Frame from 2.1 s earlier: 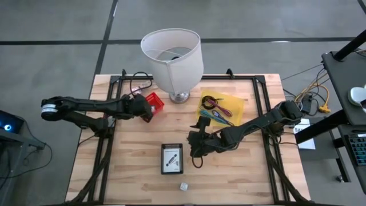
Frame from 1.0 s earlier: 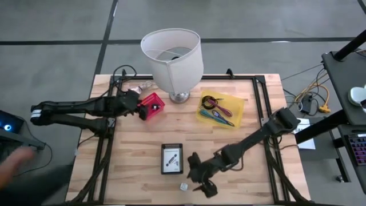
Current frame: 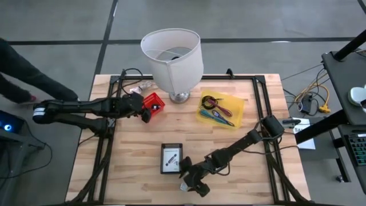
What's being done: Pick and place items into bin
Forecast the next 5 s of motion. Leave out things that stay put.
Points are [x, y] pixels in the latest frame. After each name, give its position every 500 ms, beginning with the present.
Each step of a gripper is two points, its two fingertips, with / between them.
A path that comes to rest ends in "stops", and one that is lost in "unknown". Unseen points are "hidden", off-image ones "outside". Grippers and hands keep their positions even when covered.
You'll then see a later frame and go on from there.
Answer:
small white and blue cube charger: [184, 187] [184, 187] [184, 187] [184, 188] [183, 188] [177, 170] [172, 153] [165, 132] [164, 126] [165, 119] [165, 113]
robot's left gripper: [145, 104]/[150, 108] [146, 104]/[151, 108] [146, 103]/[152, 107] [147, 103]/[152, 107] [147, 102]/[153, 107] [147, 103]/[153, 107] [149, 106]/[154, 110] [152, 106]/[156, 111] [157, 112]/[155, 120] [163, 114]/[161, 122] [164, 113]/[162, 121]
robot's right gripper: [187, 191]/[180, 179] [187, 191]/[179, 181] [189, 194]/[180, 184] [186, 190]/[181, 185] [185, 190]/[182, 186] [184, 187]/[181, 183] [177, 173]/[174, 168] [167, 136]/[167, 131] [165, 129]/[166, 124] [166, 122]/[167, 117] [166, 116]/[167, 111]

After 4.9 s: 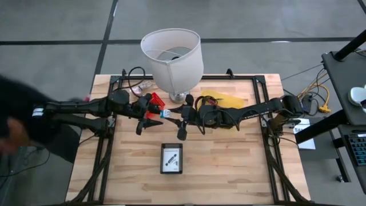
small white and blue cube charger: [165, 114] [165, 112] [166, 116] [166, 115] [165, 113] [158, 110] [150, 108] [147, 107] stops
robot's left gripper: [164, 113]/[162, 122] [165, 110]/[164, 119] [166, 110]/[165, 119] [166, 112]/[166, 118] [165, 112]/[165, 117] [151, 110]/[153, 115] [144, 102]/[147, 105] [144, 102]/[150, 108] [153, 104]/[153, 106] [149, 106]/[149, 106] [150, 112]/[150, 112]
robot's right gripper: [166, 116]/[168, 111] [166, 116]/[168, 111] [167, 120]/[168, 115] [167, 119]/[168, 114] [169, 122]/[171, 114] [179, 127]/[181, 117] [179, 127]/[181, 118] [182, 129]/[184, 120] [191, 128]/[192, 119] [202, 124]/[202, 122] [229, 119]/[229, 119]

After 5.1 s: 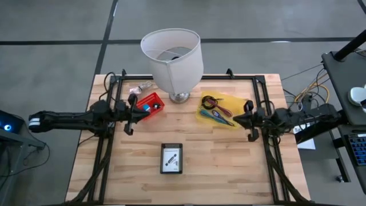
robot's left gripper: [149, 112]/[149, 112] [145, 117]/[145, 117] [147, 115]/[147, 115] [148, 117]/[148, 117] [146, 122]/[146, 122] stops

